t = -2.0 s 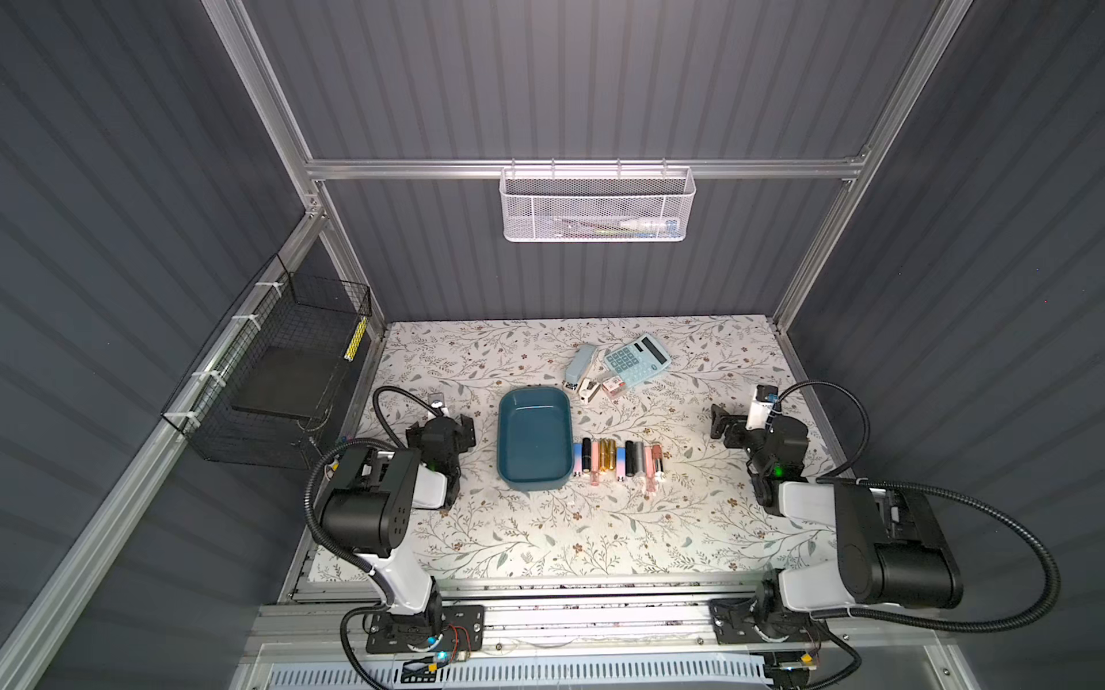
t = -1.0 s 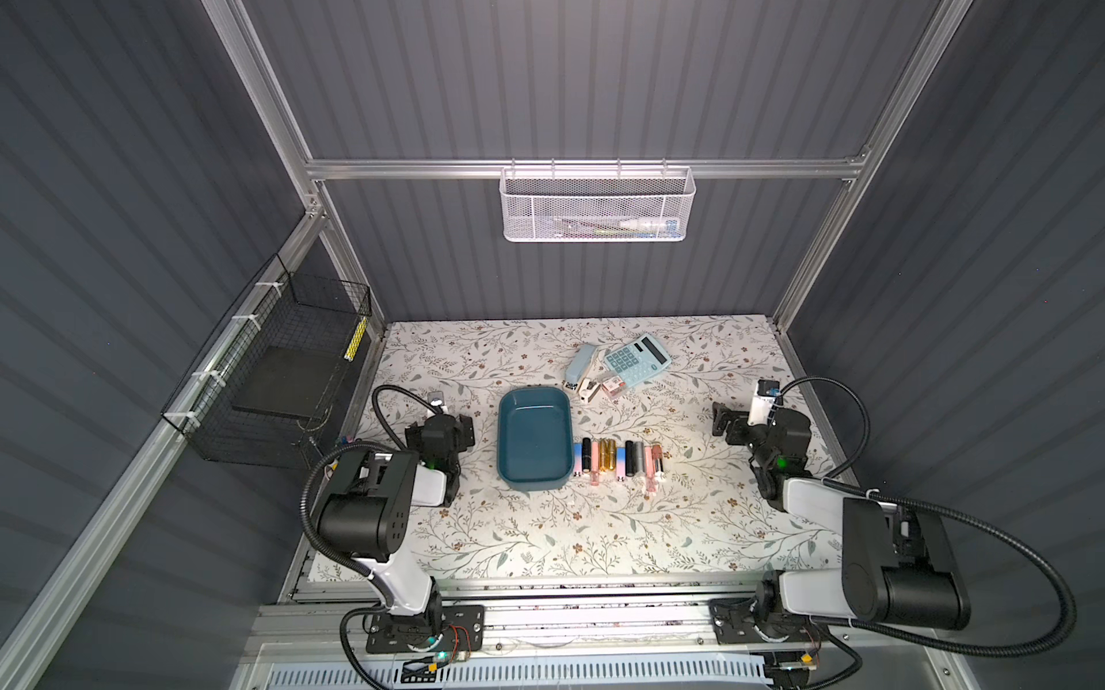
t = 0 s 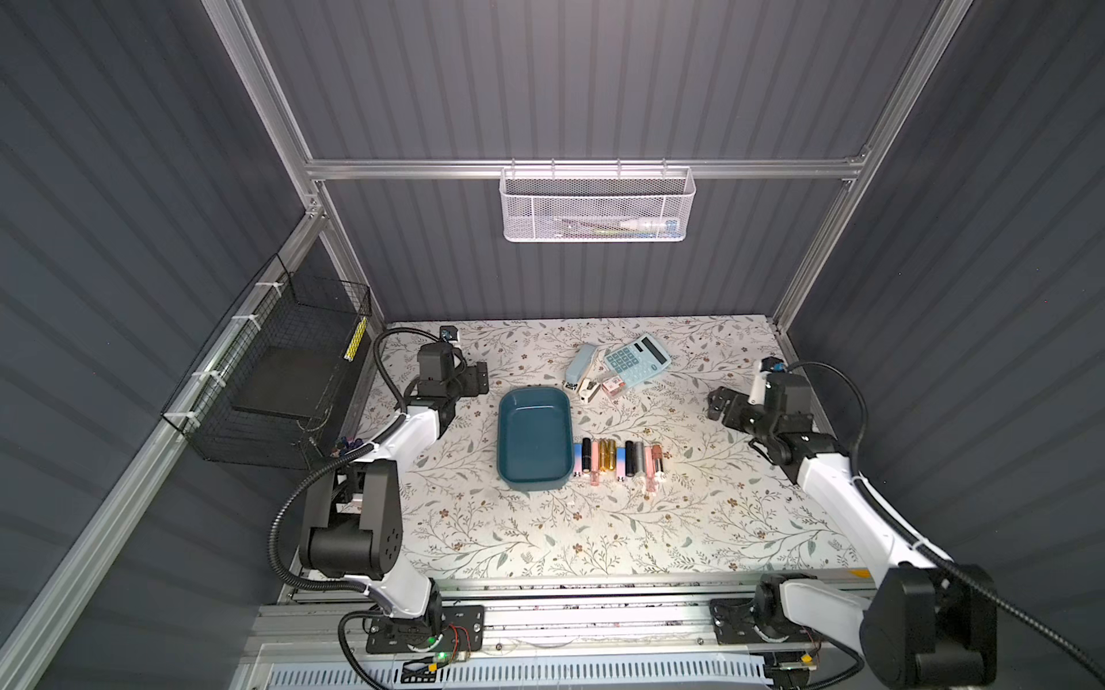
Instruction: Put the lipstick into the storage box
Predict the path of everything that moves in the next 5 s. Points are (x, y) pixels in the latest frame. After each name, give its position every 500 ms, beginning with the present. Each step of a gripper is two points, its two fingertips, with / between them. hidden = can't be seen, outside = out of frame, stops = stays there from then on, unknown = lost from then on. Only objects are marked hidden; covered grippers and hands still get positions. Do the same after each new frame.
coral lipstick with silver cap: (658, 461) (658, 461) (658, 461) (658, 461) (661, 461) (665, 461) (663, 459) (663, 459) (642, 417) (608, 417) (573, 416)
robot's left gripper: (446, 368)/(484, 367) (462, 375)/(499, 374) (490, 377)/(528, 378) (484, 383)/(522, 384) (481, 384)/(519, 385) (480, 383)/(519, 385) (480, 383)/(519, 385) (480, 384)/(519, 386) (471, 386)/(512, 389) (465, 406)/(507, 408) (460, 405)/(502, 407)
robot's right gripper: (710, 393)/(749, 404) (675, 422)/(706, 428) (663, 439)/(682, 442) (653, 448)/(672, 451) (653, 456)/(669, 458) (653, 455)/(668, 456) (655, 452)/(664, 453) (656, 450)/(665, 450) (635, 413)/(644, 414) (588, 414)/(598, 413) (557, 414)/(566, 412)

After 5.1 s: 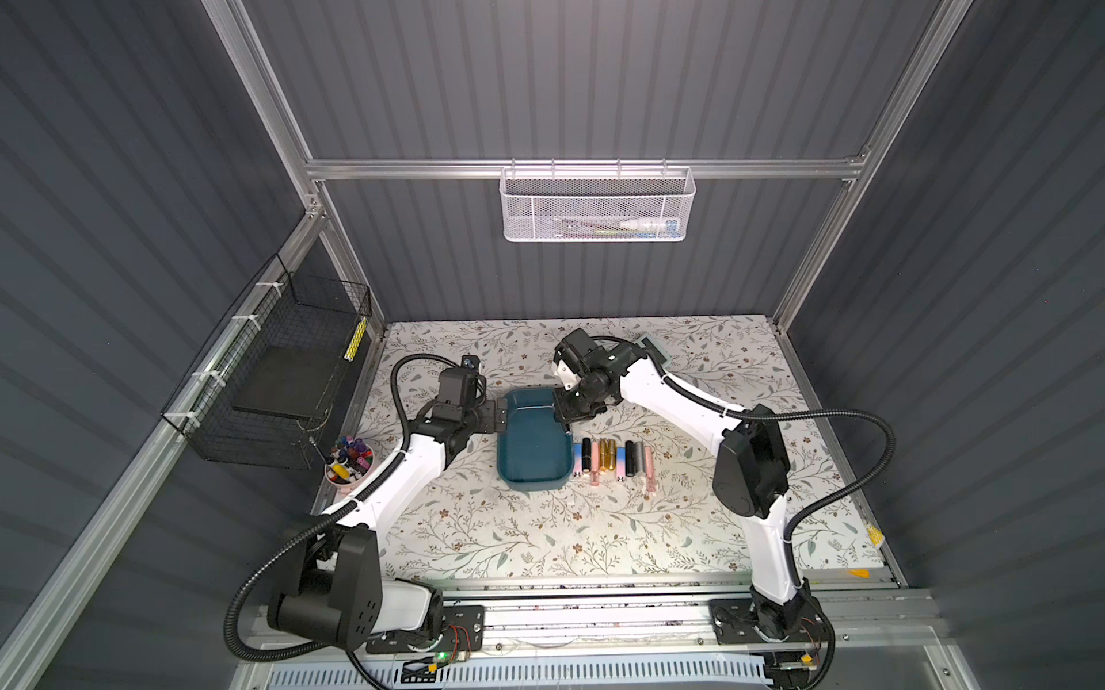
coral lipstick with silver cap: (566, 416) (555, 430) (545, 442) (533, 455) (520, 462) stops
robot's left gripper: (459, 405)/(502, 407) (457, 408)/(500, 411) (457, 410)/(499, 412) (454, 410)/(498, 412) (463, 401)/(505, 398) (517, 409)/(557, 411) (491, 414)/(534, 414) (481, 424)/(525, 424) (482, 419)/(526, 417) (490, 426)/(533, 424) (496, 426)/(538, 423)
robot's right gripper: (554, 417)/(562, 415) (538, 431)/(546, 428) (536, 441)/(545, 438) (531, 435)/(544, 431) (596, 372)/(624, 369) (651, 442)/(676, 442) (652, 435)/(676, 438) (652, 450)/(675, 452) (648, 460)/(668, 461) stops

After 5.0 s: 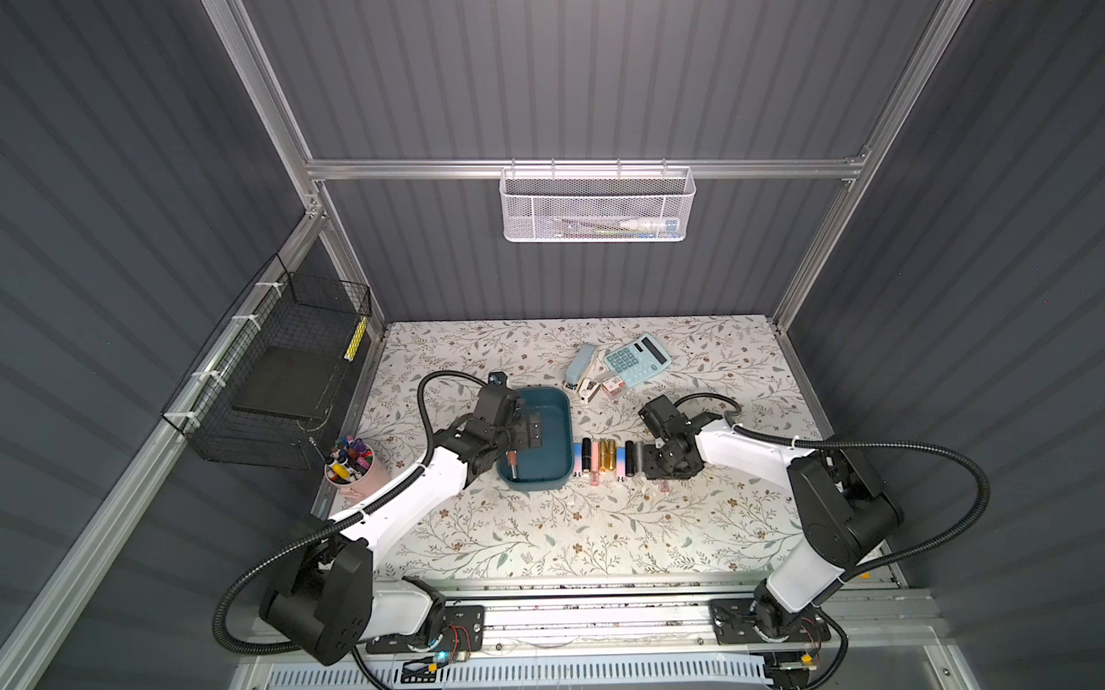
pink lip gloss tube: (660, 469) (656, 469) (656, 469) (650, 457) (640, 442) (601, 430) (566, 430) (552, 435) (543, 440) stops
robot's left gripper: (496, 426)/(538, 423) (495, 426)/(538, 423) (495, 425)/(537, 423) (493, 424)/(536, 422) (490, 425)/(533, 423) (480, 435)/(524, 432) (473, 441)/(518, 438) (469, 446)/(514, 442) (469, 447)/(514, 443) (471, 452)/(515, 448) (480, 443)/(524, 437)
robot's right gripper: (648, 467)/(666, 467) (648, 463)/(661, 463) (649, 462)/(657, 462) (650, 456)/(658, 456) (630, 433)/(638, 432) (587, 418)/(596, 416) (554, 423)/(563, 420) (538, 433)/(546, 430) (534, 437)/(542, 434) (534, 444)/(543, 440) (585, 380)/(602, 377)

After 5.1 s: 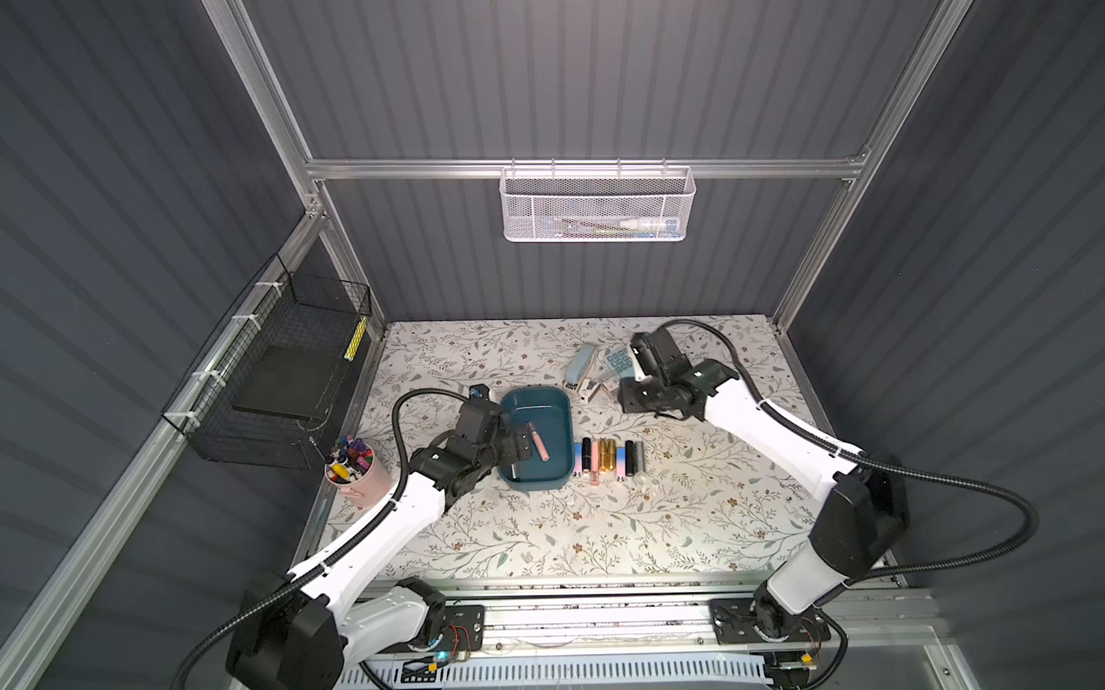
silver lipstick: (641, 457) (641, 457) (641, 457) (641, 457) (641, 457) (641, 457) (643, 458) (643, 457) (631, 442) (601, 421) (566, 418)
robot's left gripper: (486, 441)/(529, 434) (566, 440)/(608, 441) (609, 437)/(649, 442) (573, 416)/(619, 419) (505, 426)/(552, 424) (497, 436)/(541, 432) (496, 436)/(538, 430) (494, 439)/(536, 433) (489, 440)/(531, 433) (481, 448)/(523, 440) (477, 448)/(520, 440)
robot's right gripper: (616, 396)/(633, 395) (661, 457)/(679, 458) (696, 467)/(714, 471) (664, 457)/(682, 460) (637, 446)/(653, 447) (634, 449)/(649, 450) (635, 453)/(647, 454) (637, 454)/(647, 454) (628, 436)/(638, 436) (592, 411)/(601, 410) (548, 410)/(558, 408)

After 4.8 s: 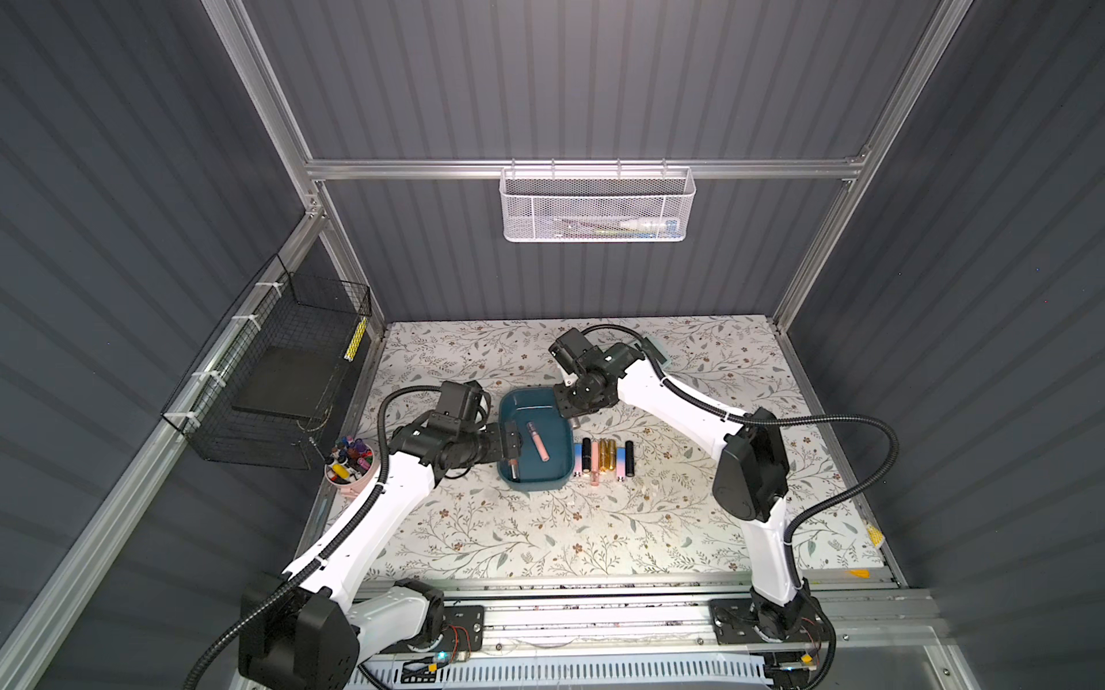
silver lipstick: (572, 414) (556, 426) (554, 435) (551, 445) (547, 443) (556, 441) stops
robot's right gripper: (560, 407)/(570, 405) (543, 422)/(552, 419) (542, 431)/(551, 428) (536, 437)/(550, 432) (549, 401)/(566, 395) (612, 444)/(630, 439) (623, 459)/(639, 457) (628, 458)/(642, 457) stops

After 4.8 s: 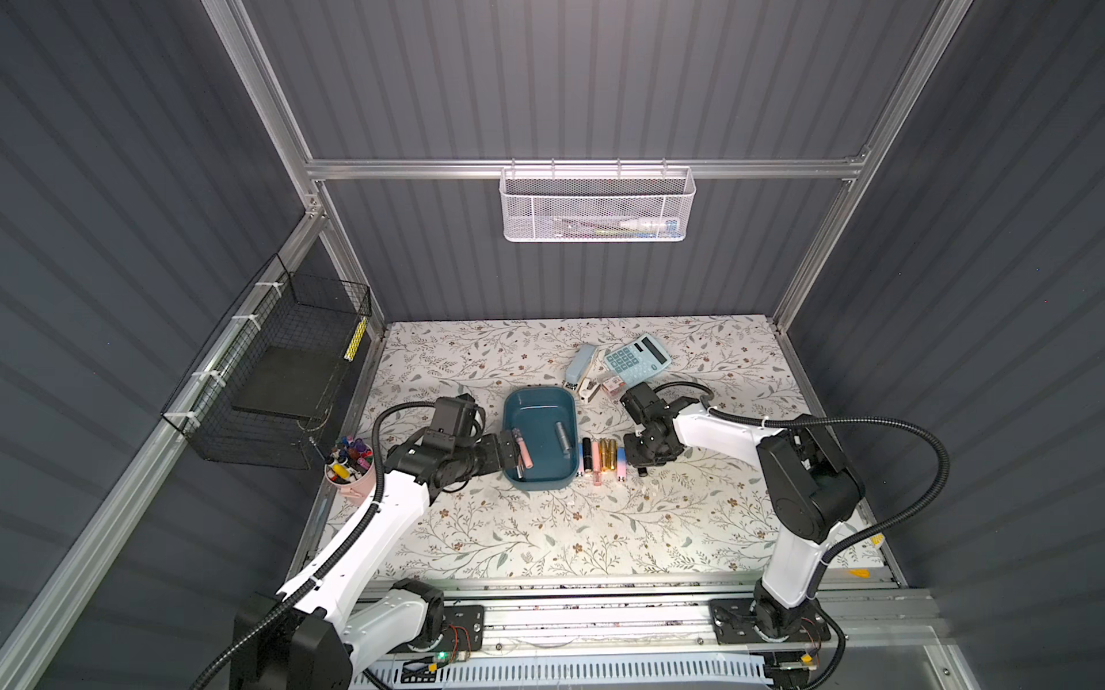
black lipstick: (641, 459) (639, 446) (607, 436) (568, 428) (554, 437) (549, 444) (547, 445) (545, 446) hidden hidden hidden
robot's left gripper: (477, 460)/(518, 449) (474, 457)/(515, 446) (470, 458)/(512, 447) (467, 458)/(509, 447) (466, 457)/(508, 446) (466, 460)/(508, 449) (467, 461)/(508, 450) (474, 446)/(515, 433) (563, 438)/(605, 436) (603, 456)/(640, 461) (610, 474)/(641, 480)
robot's right gripper: (633, 456)/(642, 456) (635, 449)/(644, 448) (605, 421)/(614, 419) (556, 420)/(565, 417) (542, 436)/(551, 433) (538, 445)/(547, 441) (534, 444)/(547, 438) (605, 395)/(621, 391) (677, 450)/(695, 451) (698, 454)/(714, 457) (706, 455)/(722, 459)

